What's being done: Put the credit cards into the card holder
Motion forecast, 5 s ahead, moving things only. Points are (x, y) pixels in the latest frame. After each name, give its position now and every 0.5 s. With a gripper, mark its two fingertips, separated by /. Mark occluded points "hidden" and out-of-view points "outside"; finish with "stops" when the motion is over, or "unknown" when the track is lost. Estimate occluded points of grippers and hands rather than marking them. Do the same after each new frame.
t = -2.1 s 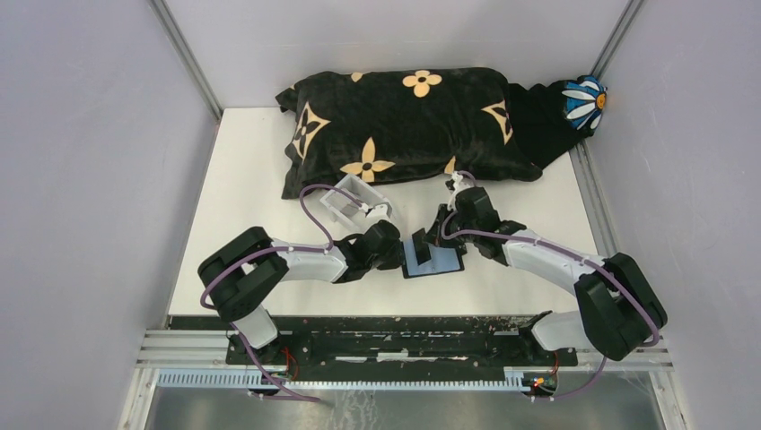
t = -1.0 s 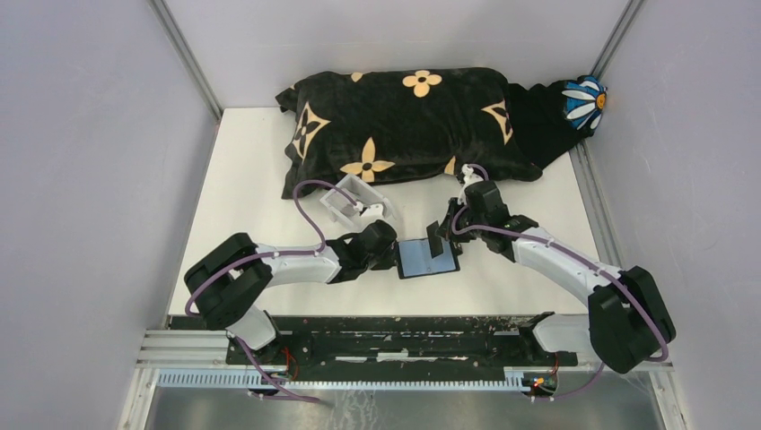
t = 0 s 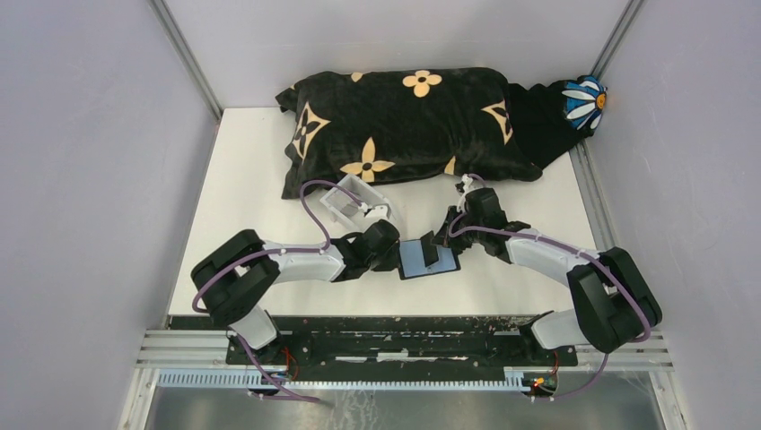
robot's right gripper: (432, 241)/(432, 241) (433, 245)/(433, 245) (435, 246)/(435, 246) (437, 250)/(437, 250) (437, 251)/(437, 251) (437, 251)/(437, 251) (437, 251)/(437, 251) (438, 251)/(438, 251) (437, 251)/(437, 251) (429, 251)/(429, 251) (418, 251)/(425, 252)

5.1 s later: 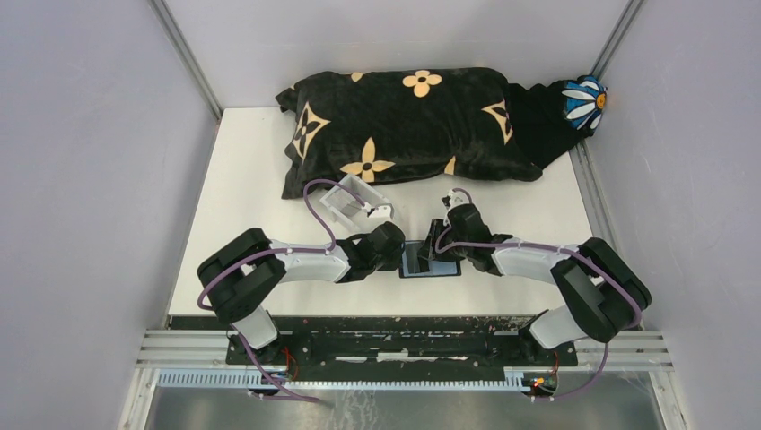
robot's left gripper: (398, 258)/(398, 258) (398, 258)/(398, 258) (398, 258)/(398, 258) (398, 258)/(398, 258) (397, 258)/(397, 258) (387, 260)/(387, 260) (376, 230)/(386, 229) (349, 221)/(379, 215) (320, 227)/(347, 212) (319, 229)/(339, 215) (323, 231)/(343, 218)
robot's right gripper: (419, 253)/(427, 253) (426, 255)/(436, 256) (433, 257)/(433, 257) (425, 258)/(425, 258) (429, 259)/(429, 259) (425, 248)/(435, 247) (420, 203)/(433, 199) (382, 164)/(414, 150) (356, 175)/(378, 161) (347, 192)/(362, 181) (344, 198)/(359, 189)

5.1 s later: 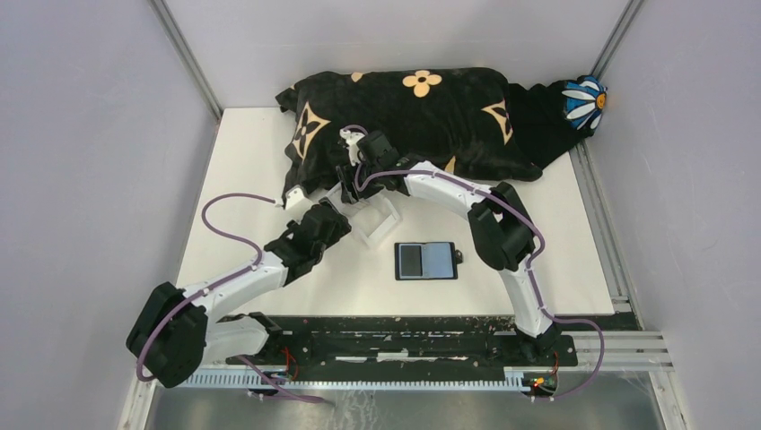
clear plastic card tray: (363, 211) (363, 211) (363, 210) (363, 212) (362, 214) (359, 217) (357, 219) (355, 222) stops
robot's right gripper: (344, 199)/(358, 191) (345, 198)/(355, 194) (347, 194)/(352, 192) (344, 200)/(359, 194) (346, 200)/(355, 197) (347, 199)/(347, 199) (345, 202)/(351, 200) (343, 208)/(356, 202) (345, 209)/(350, 207) stops

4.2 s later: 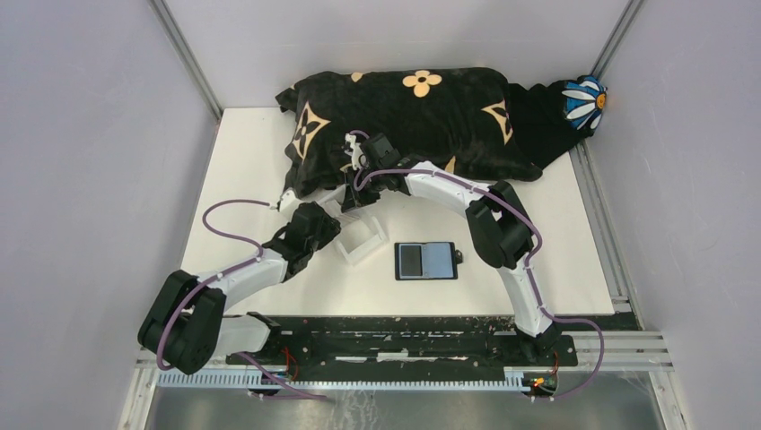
robot's right gripper: (344, 210)/(346, 210) (345, 210)/(345, 210) (348, 212)/(348, 212) (351, 209)/(351, 209) (353, 206)/(353, 206) (352, 201)/(353, 201) (352, 201)/(353, 201) (353, 200)/(354, 200) stops

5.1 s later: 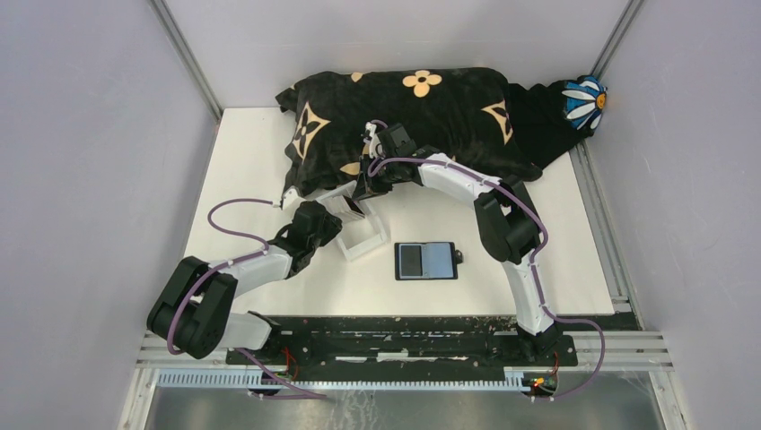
robot's right gripper: (355, 196)/(359, 196) (356, 196)/(359, 196) (356, 196)/(360, 196) (356, 196)/(360, 197) (356, 196)/(360, 197) (358, 196)/(362, 197) (360, 195)/(364, 195) (362, 195)/(366, 195) (366, 193)/(369, 192) stops

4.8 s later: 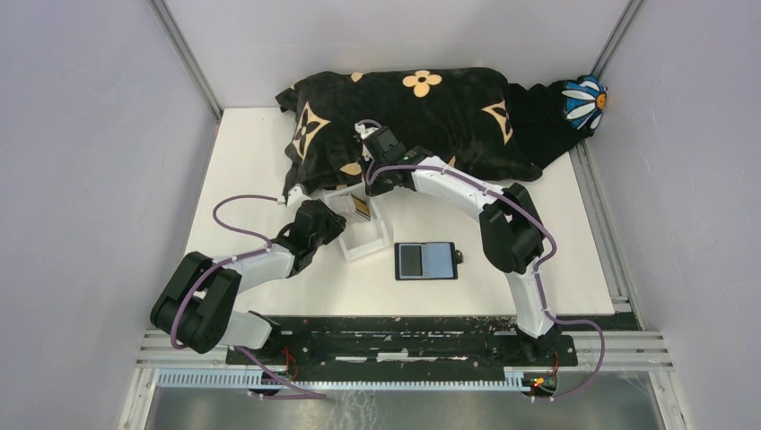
silver credit card: (361, 202) (361, 202) (361, 202) (365, 201) (375, 199) (396, 214) (400, 240) (400, 250) (401, 250) (404, 246) (409, 250)
robot's left gripper: (336, 224)/(342, 219) (336, 224)/(342, 219) (336, 224)/(342, 219) (330, 225)/(344, 214) (330, 210)/(346, 199) (360, 216)/(374, 218) (383, 230)/(392, 243) (390, 238)/(397, 252) (399, 247)/(399, 250) (402, 245)/(402, 245) (409, 251)/(409, 251)
robot's right gripper: (370, 190)/(373, 189) (370, 192)/(372, 190) (369, 191)/(369, 191) (374, 192)/(374, 192) (376, 184)/(376, 184) (404, 206)/(404, 206) (406, 230)/(406, 230) (405, 237)/(405, 237) (404, 235)/(404, 235) (408, 227)/(418, 224) (443, 231)/(443, 231)

